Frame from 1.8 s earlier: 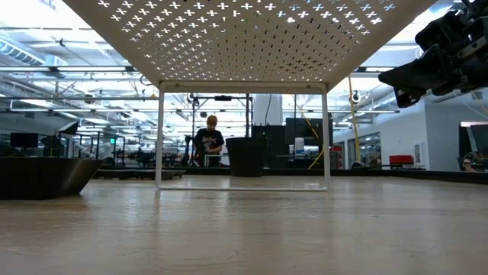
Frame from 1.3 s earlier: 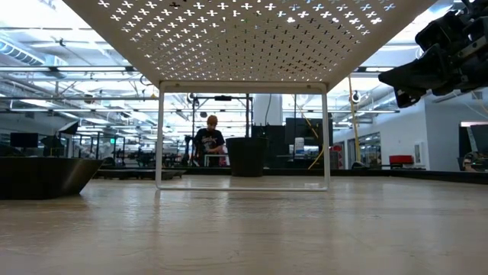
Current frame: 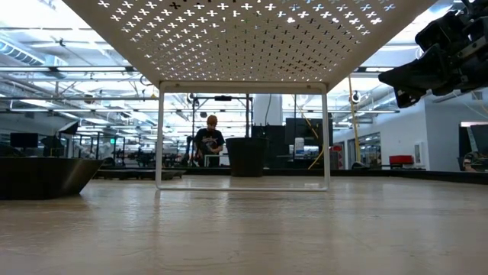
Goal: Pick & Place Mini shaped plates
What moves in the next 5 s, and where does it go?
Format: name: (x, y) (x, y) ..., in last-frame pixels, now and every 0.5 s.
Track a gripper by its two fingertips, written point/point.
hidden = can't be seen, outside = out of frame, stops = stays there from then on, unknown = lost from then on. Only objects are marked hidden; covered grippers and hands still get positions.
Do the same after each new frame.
black square bowl: (44, 178) (44, 178) (44, 178) (44, 178) (44, 178) (44, 178) (46, 178) (47, 178) (57, 157) (82, 104) (102, 35)
robot's left gripper: outside outside (87, 96)/(83, 95) (80, 134)/(75, 133) (85, 140)/(74, 138) (75, 162)/(57, 163) (70, 163)/(60, 164) (66, 163)/(65, 163) (72, 147)/(71, 147) (98, 84)/(97, 84) (117, 26)/(116, 26)

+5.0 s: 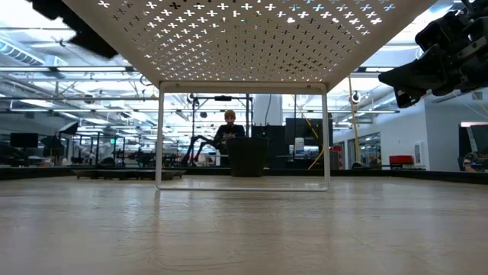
robot's left gripper: (117, 26)/(116, 26) outside outside outside outside outside (42, 83)/(37, 81) outside outside outside outside

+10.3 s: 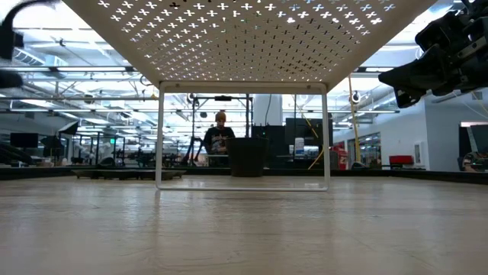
robot's left gripper: outside (22, 19)/(21, 19) outside outside outside outside outside (146, 33)/(146, 32) (112, 111)/(123, 113) (86, 158)/(98, 160) (82, 168)/(94, 170)

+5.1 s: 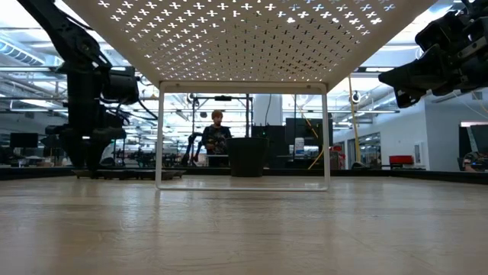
mini black plate: (89, 174) (91, 174) (93, 171) (114, 143) (120, 97) (117, 63) hidden hidden hidden hidden hidden
robot's left gripper: (81, 170)/(93, 172) (88, 172)/(93, 173) (92, 167)/(93, 168) (110, 138)/(111, 137) (142, 96)/(142, 96) (158, 41)/(158, 41) (174, 5)/(174, 5) (190, 18)/(190, 18) (191, 18)/(191, 17) (194, 19)/(192, 15) (155, 72)/(159, 72)

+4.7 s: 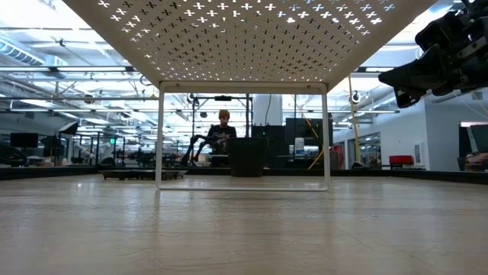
mini black plate: (117, 174) (117, 174) (117, 174) (117, 174) (117, 174) (117, 174) (118, 174) (118, 174) (119, 173) (125, 165) (137, 118)
robot's left gripper: (191, 32)/(189, 29) (132, 98)/(140, 100) (104, 158)/(115, 157) (104, 167)/(116, 166) (106, 167)/(117, 166) (106, 167)/(117, 166) (106, 173)/(117, 173) (110, 175)/(121, 174) (115, 175)/(118, 174) (118, 159)/(118, 159) (145, 114)/(146, 114)

